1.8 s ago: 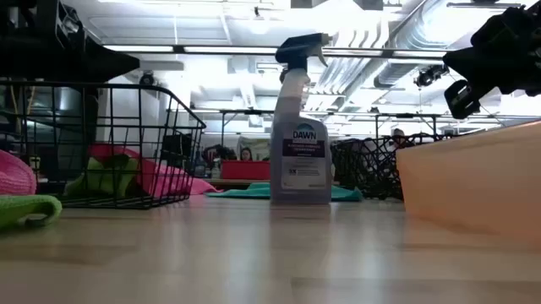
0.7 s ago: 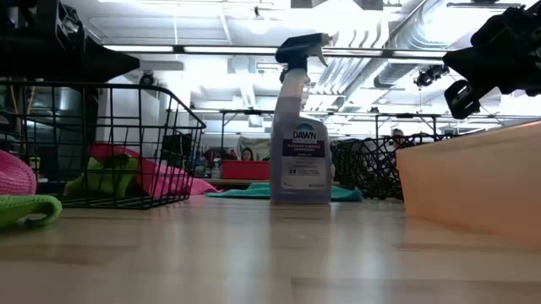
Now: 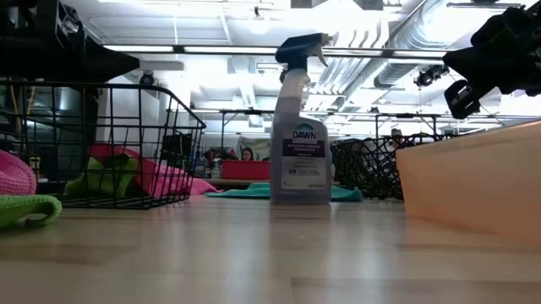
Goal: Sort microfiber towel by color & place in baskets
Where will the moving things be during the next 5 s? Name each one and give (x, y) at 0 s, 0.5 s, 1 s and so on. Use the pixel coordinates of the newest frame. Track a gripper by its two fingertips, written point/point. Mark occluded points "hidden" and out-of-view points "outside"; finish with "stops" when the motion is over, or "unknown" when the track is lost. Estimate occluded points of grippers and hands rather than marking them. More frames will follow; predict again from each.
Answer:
pink microfiber towel: (145, 172) (145, 172) (145, 172) (145, 172) (145, 172) (145, 172) (156, 148) (139, 126) (99, 115) (67, 110) (67, 124)
robot's left gripper: (140, 62)/(140, 62) (134, 9)/(134, 9) outside (166, 85)/(169, 84) (120, 144)/(134, 142) (130, 165)/(144, 164) (152, 141)/(152, 141) outside (117, 13)/(117, 13) (87, 58)/(87, 58) (96, 80)/(95, 69)

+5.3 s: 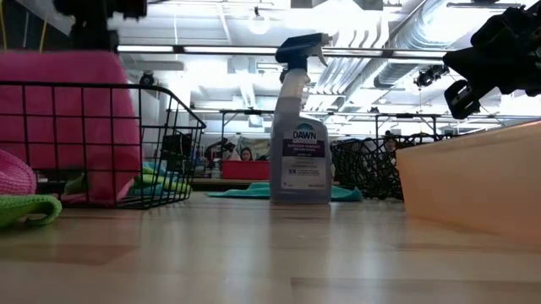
pink microfiber towel: (68, 122) (71, 150) (71, 150) (71, 150) (71, 150) (71, 150) (71, 150) (71, 159) (71, 172) stops
pink microfiber towel: (8, 176) (8, 176) (8, 176) (10, 168) (15, 130) (21, 93) (105, 50) (142, 65) (92, 114) (68, 133) (68, 133)
robot's left gripper: (109, 55)/(104, 25) (108, 21)/outside outside outside outside outside outside outside (76, 80)/(76, 79) (82, 66)/(69, 46) outside

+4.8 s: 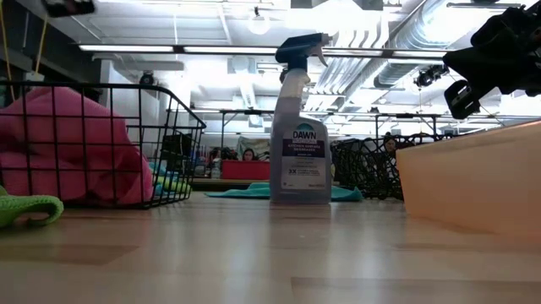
green microfiber towel: (21, 209) (21, 209) (30, 203) (285, 93) (446, 53) (487, 61) (489, 72) (497, 115) (505, 158) (514, 201) (514, 201)
robot's left gripper: outside outside outside outside outside outside outside outside (490, 12)/outside outside outside

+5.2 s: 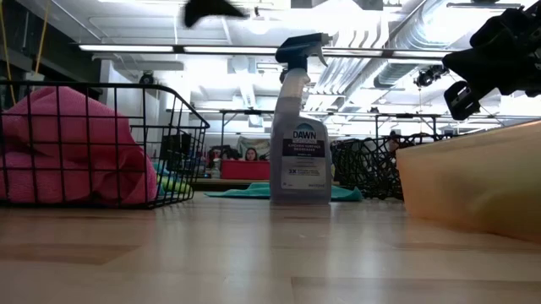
green microfiber towel: (120, 178) (120, 178) (120, 178) (120, 178) (123, 178) (132, 151) (143, 114) (167, 63) (192, 12) (228, 8) (261, 9)
teal microfiber towel: (154, 179) (154, 179) (154, 179) (154, 179) (154, 179) (158, 176) (164, 172) (160, 174) (157, 177) stops
robot's left gripper: (247, 15)/outside (141, 107)/(154, 106) (116, 141)/(128, 143) (113, 145)/(119, 146) (109, 156)/(112, 160) (110, 160)/(110, 160) (151, 74)/(151, 74) outside outside outside outside
robot's right gripper: (445, 62)/(445, 62) (445, 62)/(445, 62) (445, 62)/(445, 62) (445, 62)/(445, 62) (445, 62)/(445, 62) (445, 62)/(445, 62) (445, 62)/(445, 62) (445, 62)/(445, 62) (424, 34)/(424, 34) outside outside

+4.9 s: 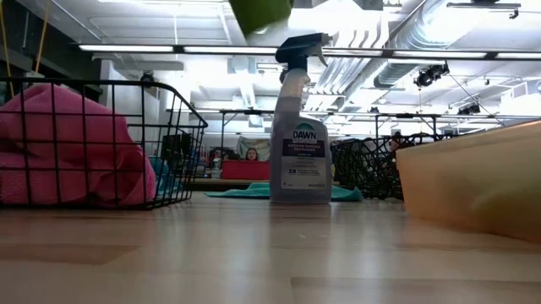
green microfiber towel: (260, 8) (262, 10) (264, 11) (265, 12) (408, 20) (511, 67) (524, 120) (527, 122) stops
robot's right gripper: outside outside outside outside outside (481, 30)/(481, 30) outside outside (496, 45)/(499, 71) (408, 35)/(418, 54) (373, 5)/(385, 35)

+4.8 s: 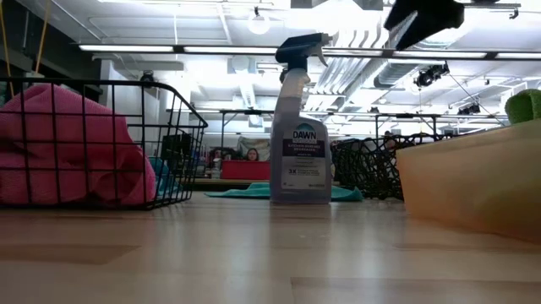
green microfiber towel: (529, 122) (529, 122) (529, 122) (529, 122) (529, 122) (529, 122) (529, 122) (529, 122) (529, 122) (529, 122) (530, 135)
green microfiber towel: hidden hidden hidden hidden hidden (117, 37) (220, 38) (246, 43) (350, 38) (454, 34) (522, 95)
robot's right gripper: (387, 29)/(399, 49) outside/(362, 1) outside outside outside outside outside outside outside outside outside

